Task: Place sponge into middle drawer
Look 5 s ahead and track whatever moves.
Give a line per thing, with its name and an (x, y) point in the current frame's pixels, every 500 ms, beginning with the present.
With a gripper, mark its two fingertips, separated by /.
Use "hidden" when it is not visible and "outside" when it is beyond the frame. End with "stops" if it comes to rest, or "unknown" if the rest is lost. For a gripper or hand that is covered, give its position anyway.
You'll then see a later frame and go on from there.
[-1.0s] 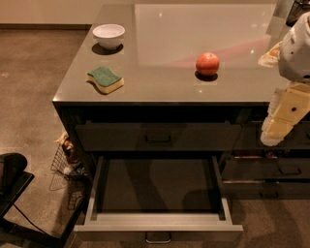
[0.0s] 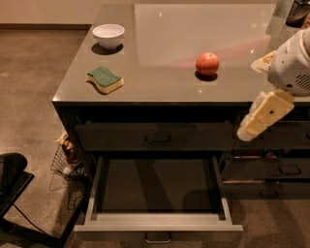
robot gripper: (243, 137)/(252, 66) (228, 134)/(245, 66) (212, 132)/(237, 65) (193, 127)/(224, 65) (167, 117)/(200, 63) (141, 107)/(177, 62) (119, 100)/(154, 60) (104, 95)/(136, 59) (102, 88)/(128, 62) (103, 82)/(117, 68) (103, 82)/(116, 69)

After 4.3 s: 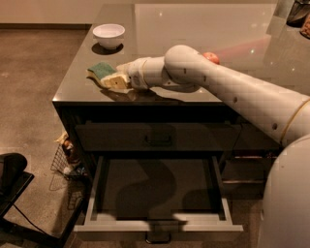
green and yellow sponge: (103, 75) (103, 75) (103, 75) (104, 72) (117, 73) (154, 109) (175, 139) (188, 165) (191, 178) (189, 184) (186, 190)
robot gripper: (103, 82)/(118, 68) (103, 82)/(116, 69) (103, 82)/(115, 70) (105, 80)/(117, 67) (120, 83)/(131, 67) (156, 120)/(168, 103) (178, 149)/(187, 132) (192, 173)/(199, 158) (195, 185)/(201, 170) (192, 190)/(198, 176) (189, 195)/(195, 181)

